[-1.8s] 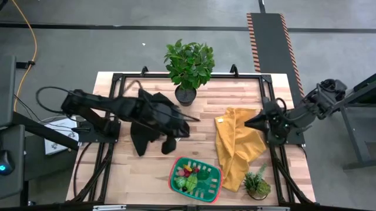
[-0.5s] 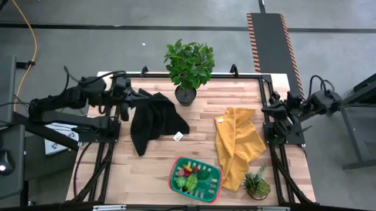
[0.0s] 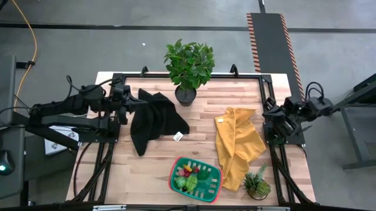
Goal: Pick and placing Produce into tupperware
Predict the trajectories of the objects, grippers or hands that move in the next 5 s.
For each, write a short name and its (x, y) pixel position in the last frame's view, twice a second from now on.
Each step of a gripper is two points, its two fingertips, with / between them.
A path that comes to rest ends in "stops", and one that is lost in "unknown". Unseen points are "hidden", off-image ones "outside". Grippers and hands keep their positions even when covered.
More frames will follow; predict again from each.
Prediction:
robot's left gripper: (148, 103)/(148, 103) (150, 104)/(150, 104) (151, 105)/(151, 105) (154, 110)/(154, 110) (155, 113)/(155, 113) (153, 119)/(153, 119) (148, 118)/(148, 118) stops
robot's right gripper: (262, 115)/(262, 115) (252, 111)/(252, 111) (235, 116)/(235, 116) (235, 114)/(235, 114) (234, 111)/(234, 111) (234, 111)/(234, 111) (235, 111)/(235, 111) (242, 110)/(242, 110) (244, 108)/(244, 108) (243, 108)/(243, 108) (239, 112)/(239, 112)

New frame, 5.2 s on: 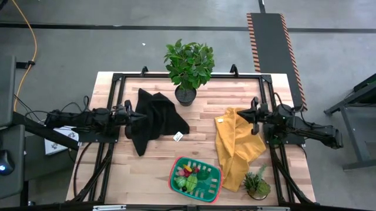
robot's left gripper: (148, 117)/(148, 117) (147, 117)/(147, 117) (147, 118)/(147, 118) (147, 120)/(147, 120) (147, 120)/(147, 120) (147, 120)/(147, 120) (147, 119)/(147, 119) (147, 114)/(147, 114) (148, 118)/(148, 118) (148, 128)/(148, 128) (148, 128)/(148, 128)

